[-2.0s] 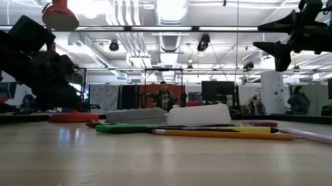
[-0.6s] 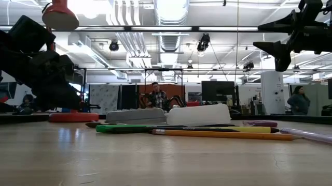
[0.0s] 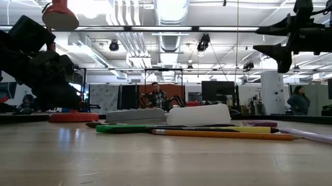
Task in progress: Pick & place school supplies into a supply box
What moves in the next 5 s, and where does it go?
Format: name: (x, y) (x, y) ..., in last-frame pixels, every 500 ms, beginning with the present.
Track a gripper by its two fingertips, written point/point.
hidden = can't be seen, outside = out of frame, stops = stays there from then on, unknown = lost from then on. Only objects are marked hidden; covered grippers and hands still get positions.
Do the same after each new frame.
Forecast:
white supply box with gray lid: (168, 116) (168, 116) (168, 116) (168, 116) (168, 116) (168, 116) (168, 116) (168, 116) (168, 116) (166, 115) (166, 107)
brown pen: (118, 125) (118, 125) (118, 125) (118, 125) (118, 125) (118, 125) (118, 125) (118, 125) (118, 125) (114, 125) (105, 127)
robot's left gripper: (78, 109)/(79, 103) (78, 109)/(79, 103) (94, 89)/(98, 78) (104, 72)/(107, 63) (127, 80)/(132, 75) (139, 80)/(144, 76) (156, 76)/(160, 72) (167, 72)/(171, 66) (179, 94)/(185, 87) (178, 113)/(185, 109) (177, 114)/(184, 109)
robot's right gripper: (254, 35)/(252, 48) (246, 56)/(248, 71) (242, 82)/(249, 96) (245, 99)/(257, 105) (239, 106)/(249, 110) (226, 116)/(236, 119) (232, 100)/(241, 106) (215, 107)/(226, 112) (199, 111)/(209, 116) (197, 117)/(207, 123) (191, 94)/(199, 105)

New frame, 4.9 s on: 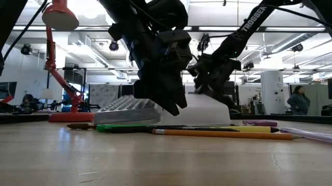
white supply box with gray lid: (163, 111) (175, 95) (178, 89) (153, 116) (153, 117) (153, 117) (153, 117) (150, 117) stops
black marker: hidden hidden (227, 124) (227, 124) (227, 124) (227, 124) (228, 124) (230, 119) (230, 111) (222, 104) (205, 96)
purple-handled scissors: (259, 124) (259, 124) (259, 124) (259, 124) (259, 124) (259, 124) (259, 124) (273, 124) (296, 124) (310, 124) (310, 124)
robot's left gripper: (177, 114)/(184, 109) (178, 111)/(185, 109) (176, 95)/(182, 91) (128, 72)/(134, 68) (115, 57)/(120, 51) (112, 58)/(117, 53) (110, 60)/(115, 55) (107, 61)/(112, 56) (105, 61)/(110, 57) (104, 62)/(109, 58) (93, 62)/(98, 58)
robot's right gripper: (191, 99)/(200, 109) (190, 49)/(194, 63) (191, 30)/(195, 49) (187, 53)/(189, 58) (230, 87)/(231, 89) (224, 116)/(234, 116) (225, 132)/(232, 131) (230, 129)/(230, 129) (229, 108)/(229, 108) (220, 105)/(220, 105) (201, 94)/(200, 94)

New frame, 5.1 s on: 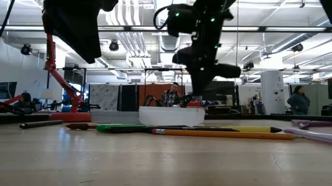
black marker: (201, 94) (178, 105) hidden hidden hidden hidden hidden hidden hidden hidden hidden
purple-handled scissors: (310, 124) (310, 124) (310, 124) (310, 124) (310, 124) (310, 124) (310, 124) (284, 124) (249, 123) (246, 120) (238, 111)
robot's left gripper: (92, 62)/(97, 58) (86, 62)/(92, 58) (88, 60)/(94, 55) (91, 61)/(97, 57) (99, 63)/(104, 60) (102, 68)/(108, 64) (102, 69)/(107, 65) (102, 69)/(108, 65) (103, 69)/(108, 65) (102, 66)/(107, 62) (100, 67)/(106, 63)
robot's right gripper: (197, 97)/(196, 96) (178, 107)/(176, 106) (172, 110)/(167, 107) (194, 88)/(195, 83) (247, 93)/(250, 92) (297, 112)/(304, 110) (319, 114)/(315, 112) (302, 127)/(304, 124) (241, 95)/(244, 96) (231, 117)/(236, 116) (232, 128)/(236, 127)

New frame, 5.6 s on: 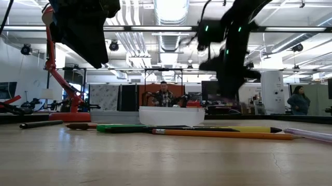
purple-handled scissors: (229, 101) (186, 74) hidden hidden hidden hidden hidden hidden hidden hidden hidden
robot's left gripper: (100, 67)/(106, 64) (100, 67)/(106, 63) (99, 66)/(104, 61) (99, 66)/(104, 61) (99, 66)/(105, 61) (86, 62)/(93, 55) (82, 60)/(90, 53) (80, 61)/(87, 55) stops
robot's right gripper: (224, 101)/(226, 101) (186, 75)/(189, 78) (180, 99)/(186, 102) (173, 84)/(175, 85) (194, 96)/(194, 97) (173, 115)/(173, 115) (155, 99)/(156, 100) (201, 97)/(201, 98) (268, 102)/(268, 104) (287, 125)/(302, 129) (300, 140)/(313, 140)

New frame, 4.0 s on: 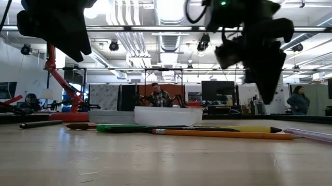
white supply box with gray lid: (146, 117) (146, 117) (146, 117) (146, 117) (146, 117) (146, 117) (146, 117) (146, 117) (146, 117) (146, 117) (169, 116)
translucent lavender pen: (313, 135) (314, 136) (315, 136) (319, 135) (308, 123) (235, 90) (186, 92) hidden hidden hidden hidden
black pen: (41, 124) (41, 124) (41, 124) (41, 124) (41, 124) (41, 124) (41, 124) (41, 124) (41, 124) (41, 124) (67, 108)
robot's left gripper: (82, 61)/(89, 55) (82, 62)/(88, 56) (81, 61)/(88, 56) (79, 67)/(85, 62) (73, 65)/(78, 60) (67, 72)/(72, 68) (56, 73)/(62, 68) (42, 76)/(52, 75) (31, 110)/(42, 110) (28, 130)/(39, 132) (39, 132)/(40, 132)
robot's right gripper: (268, 102)/(268, 104) (287, 125)/(302, 129) (300, 140)/(313, 140) (330, 144)/outside (321, 141)/(322, 141) (202, 76)/(202, 76) (176, 100)/(180, 103) (170, 73)/(178, 81) (198, 72)/(207, 77) (197, 73)/(206, 78) (201, 68)/(209, 73)

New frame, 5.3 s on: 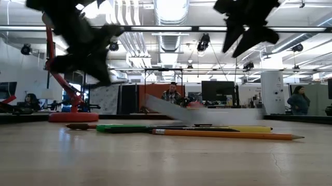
white supply box with gray lid: (203, 114) (248, 116) (263, 116) (248, 116) (220, 116) (188, 116) (156, 116) stops
black pen: (105, 84) (144, 69) (144, 51) (128, 40) (123, 34) (121, 28) (120, 22) (149, 52) (170, 82) hidden hidden
robot's left gripper: (109, 86)/(110, 86) (155, 72)/(156, 72) (146, 53)/(147, 53) (133, 39)/(133, 38) (128, 36)/(129, 35) (125, 25)/(126, 25) (126, 23)/(127, 22) (158, 49)/(159, 48) (177, 78)/(178, 77) (175, 86)/(179, 84) (147, 62)/(150, 59)
robot's right gripper: (224, 53)/(233, 57) (260, 59)/(266, 60) (254, 111)/(255, 111) (191, 104)/(192, 104) (196, 101)/(197, 101) (146, 92)/(147, 93) (208, 58)/(209, 58) (255, 48)/(257, 48) (246, 63)/(247, 64) (246, 62)/(248, 63) (261, 78)/(260, 80)

